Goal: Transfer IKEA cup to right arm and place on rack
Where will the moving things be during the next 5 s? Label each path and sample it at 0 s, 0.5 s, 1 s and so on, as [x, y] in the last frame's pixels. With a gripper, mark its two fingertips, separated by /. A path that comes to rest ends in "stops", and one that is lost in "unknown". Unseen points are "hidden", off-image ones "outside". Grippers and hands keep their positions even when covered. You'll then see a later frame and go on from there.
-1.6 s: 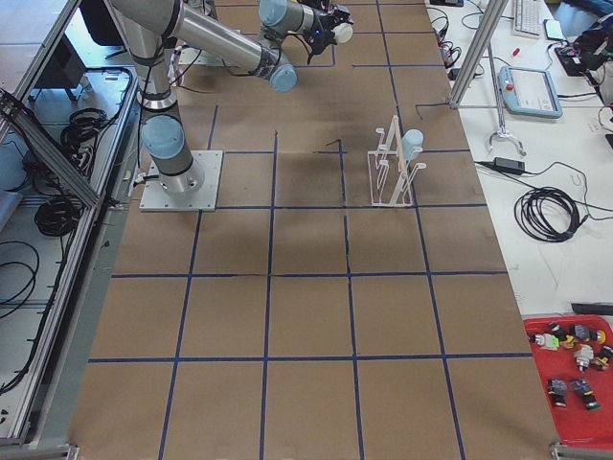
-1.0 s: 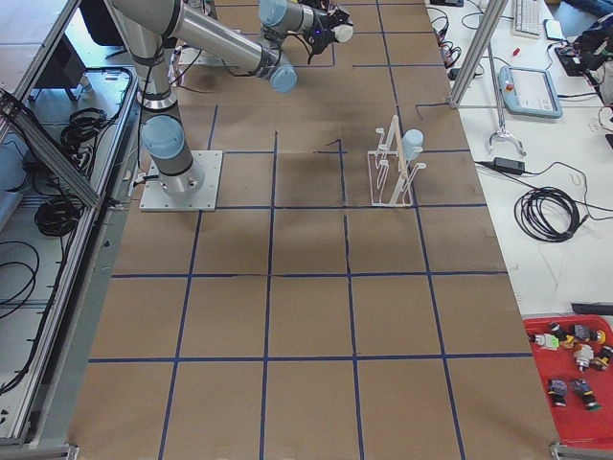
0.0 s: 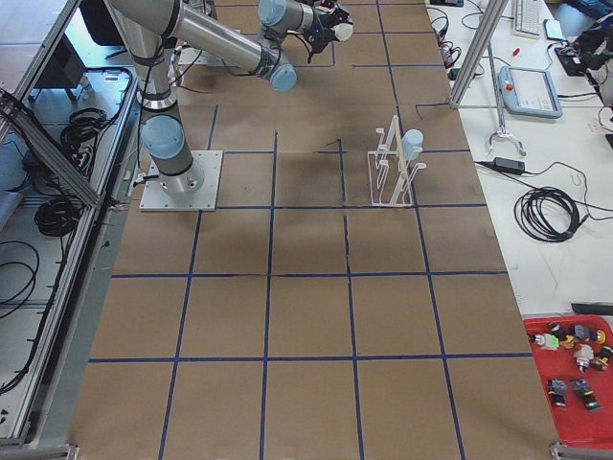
white IKEA cup: [342, 32] [358, 39] [374, 46] [396, 66] [417, 87] [436, 107] [445, 126] [442, 142] [437, 155] [429, 163] [421, 171]
robot's left gripper: [339, 16]/[319, 22] outside/[334, 4] outside outside/[354, 6] outside/[332, 0] outside outside stops
robot's right gripper: [352, 24]/[340, 39] [361, 23]/[350, 39] [383, 37]/[375, 57] [399, 65]/[394, 85] [422, 77]/[420, 97] [448, 91]/[450, 109] [453, 118]/[457, 137] [452, 135]/[454, 153] [445, 141]/[447, 159] [438, 146]/[440, 164] [435, 145]/[437, 169]

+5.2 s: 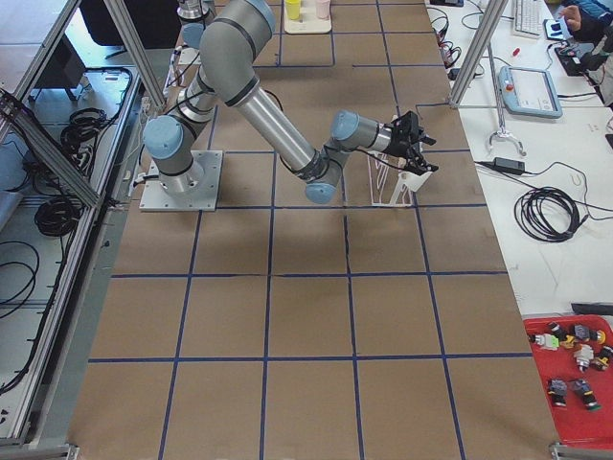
robot's right gripper: [436, 144]/[438, 168] [443, 121]/[446, 147] [437, 85]/[441, 111] [405, 65]/[408, 91] [364, 63]/[364, 88] [327, 58]/[324, 82] [316, 59]/[314, 78] stops

